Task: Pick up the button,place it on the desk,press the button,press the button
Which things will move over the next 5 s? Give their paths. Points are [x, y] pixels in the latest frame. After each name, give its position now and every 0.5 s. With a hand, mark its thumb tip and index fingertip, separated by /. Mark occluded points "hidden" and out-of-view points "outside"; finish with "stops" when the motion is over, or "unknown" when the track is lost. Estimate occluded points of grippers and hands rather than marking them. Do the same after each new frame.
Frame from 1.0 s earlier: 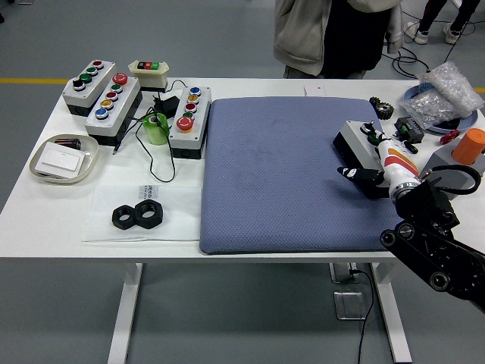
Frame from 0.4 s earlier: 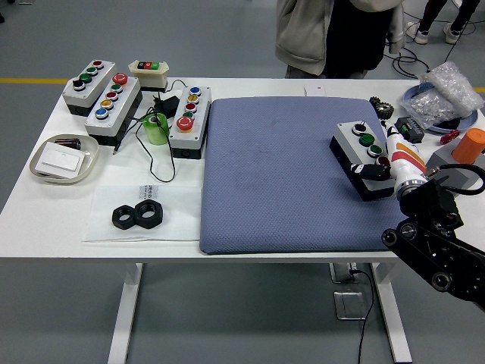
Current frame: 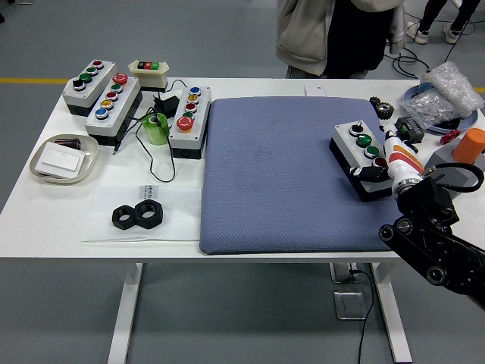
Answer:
grey four-button control box: [364, 160] [365, 160] [367, 161] [346, 164] [289, 187] [289, 204] stops
white robot hand: [349, 171]/[381, 129] [349, 168]/[381, 133] [355, 170]/[380, 140] [339, 177]/[352, 140] [296, 206]/[281, 158] [296, 222]/[277, 178] [296, 219]/[272, 158] [304, 203]/[280, 139] [321, 173]/[310, 110] [336, 165]/[327, 142] [331, 187]/[319, 184]

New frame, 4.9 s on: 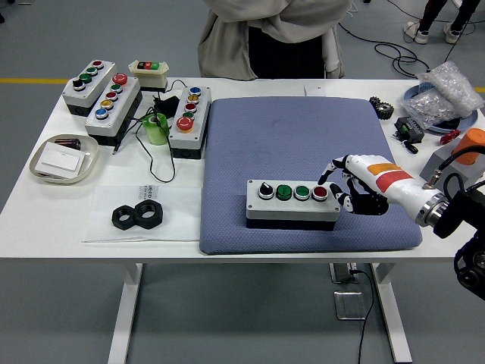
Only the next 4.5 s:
white robot hand: [331, 186]/[319, 184] [331, 194]/[318, 188] [331, 201]/[319, 191] [329, 183]/[314, 174] [317, 195]/[302, 187] [314, 200]/[301, 189] [315, 185]/[302, 173] [341, 137]/[344, 103] [419, 111]/[433, 71] [458, 120]/[472, 94]
human hand: outside outside outside outside outside outside outside outside [321, 33]/[333, 41] [304, 131]/[321, 152]

